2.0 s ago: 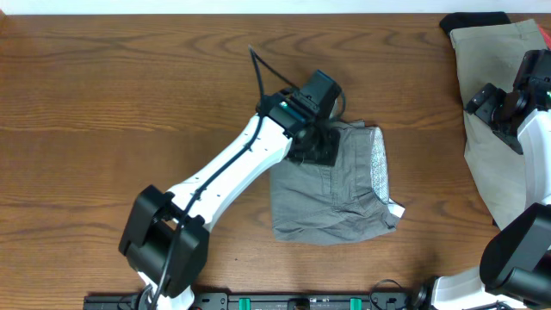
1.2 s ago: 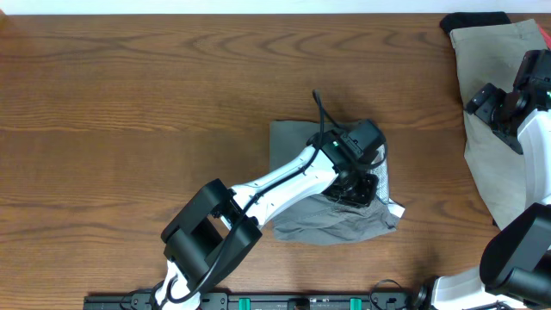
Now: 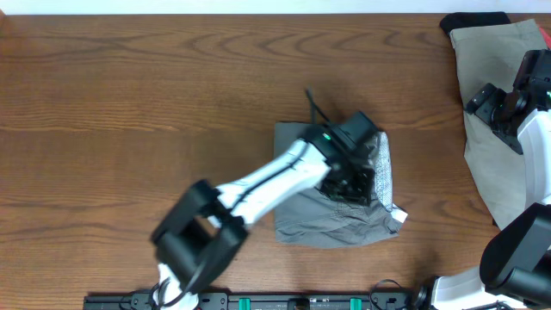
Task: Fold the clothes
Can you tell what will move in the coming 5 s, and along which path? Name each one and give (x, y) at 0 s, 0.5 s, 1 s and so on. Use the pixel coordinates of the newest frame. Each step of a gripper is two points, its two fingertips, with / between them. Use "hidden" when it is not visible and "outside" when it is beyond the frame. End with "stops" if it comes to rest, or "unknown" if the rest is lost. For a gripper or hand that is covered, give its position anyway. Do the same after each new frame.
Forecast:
folded gray shorts: (334, 186) (334, 186) (334, 186) (337, 186) (343, 187) (343, 187) (343, 184) (273, 123) (126, 96) (130, 82) (162, 75)
robot's left gripper: (358, 201)/(370, 203) (253, 156)/(291, 151) (261, 175)/(291, 170) (286, 179)/(312, 178) (294, 177)/(308, 176) (290, 178)/(310, 175) (301, 173)/(301, 173) (226, 125)/(226, 125) (106, 128)/(106, 128) (122, 108)/(122, 107) (156, 102)/(157, 101)

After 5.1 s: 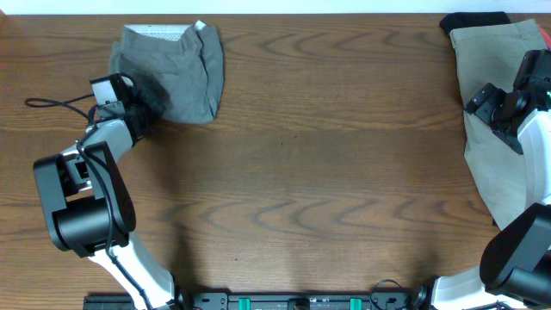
folded gray shorts: (168, 73) (164, 66) (168, 56) (169, 53) (169, 53) (169, 53) (169, 54) stops
robot's left gripper: (155, 103)/(156, 103) (146, 89)/(148, 87) (154, 84)/(156, 82) (153, 86)/(169, 62) (156, 116)/(170, 93) (173, 88)/(174, 87) (185, 96)/(185, 96) (201, 91)/(201, 90) (169, 80)/(170, 80) (156, 89)/(156, 88) (153, 96)/(163, 87)

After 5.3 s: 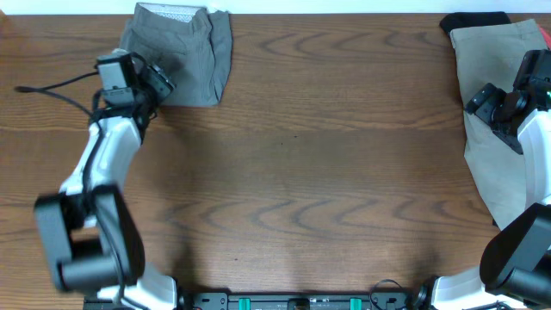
robot's left gripper: (144, 91)/(167, 72) (143, 154)/(176, 127) (171, 196)/(211, 184) (176, 213)/(215, 203) (172, 202)/(214, 202) (176, 173)/(219, 183) (155, 170)/(200, 176) (152, 169)/(198, 176) (143, 174)/(189, 173) stops

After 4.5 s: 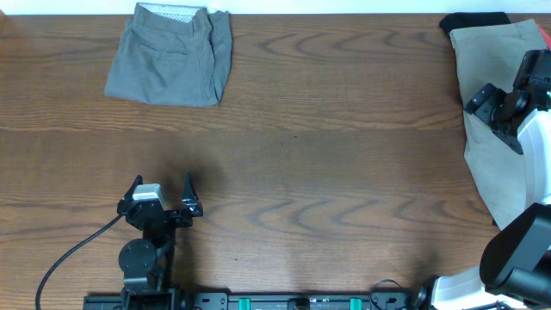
robot's right gripper: (478, 107)/(514, 136) (478, 107)/(514, 136) (477, 107)/(513, 135) (446, 82)/(492, 106) (441, 98)/(496, 113) (465, 146)/(520, 158) (436, 188)/(489, 198) (411, 169)/(465, 163) (405, 167)/(456, 163) (407, 172)/(456, 171) (407, 172)/(456, 171)

